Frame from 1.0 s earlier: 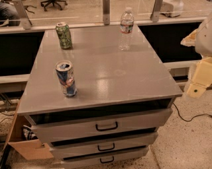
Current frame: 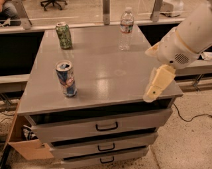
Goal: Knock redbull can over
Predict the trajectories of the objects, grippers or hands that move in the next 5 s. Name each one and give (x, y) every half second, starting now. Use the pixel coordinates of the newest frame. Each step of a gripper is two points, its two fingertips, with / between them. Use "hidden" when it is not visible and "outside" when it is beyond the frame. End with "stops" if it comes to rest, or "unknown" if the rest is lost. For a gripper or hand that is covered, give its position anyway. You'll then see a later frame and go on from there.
blue and silver Red Bull can: (67, 79) (67, 79) (67, 79) (67, 79) (67, 79) (65, 80) (66, 78) (73, 72) (84, 61) (102, 62) (113, 65)
robot gripper with yellow fingers: (147, 99)/(146, 52) (119, 101)/(121, 58) (96, 99)/(101, 60) (79, 99)/(87, 60) (63, 99)/(74, 63) (50, 96)/(63, 68) (51, 87)/(62, 69) (59, 78)/(67, 64) (71, 68)/(78, 54) (92, 71)/(95, 57) (105, 75)/(106, 60)

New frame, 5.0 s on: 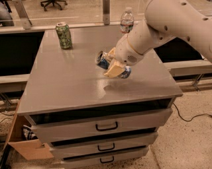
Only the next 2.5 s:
blue and silver Red Bull can: (113, 65) (112, 70) (111, 74) (111, 77) stops
robot gripper with yellow fingers: (105, 75)/(106, 60) (103, 79)/(104, 65) (101, 83)/(102, 68) (101, 87)/(102, 67) (104, 91)/(105, 57) (123, 83)/(124, 50)

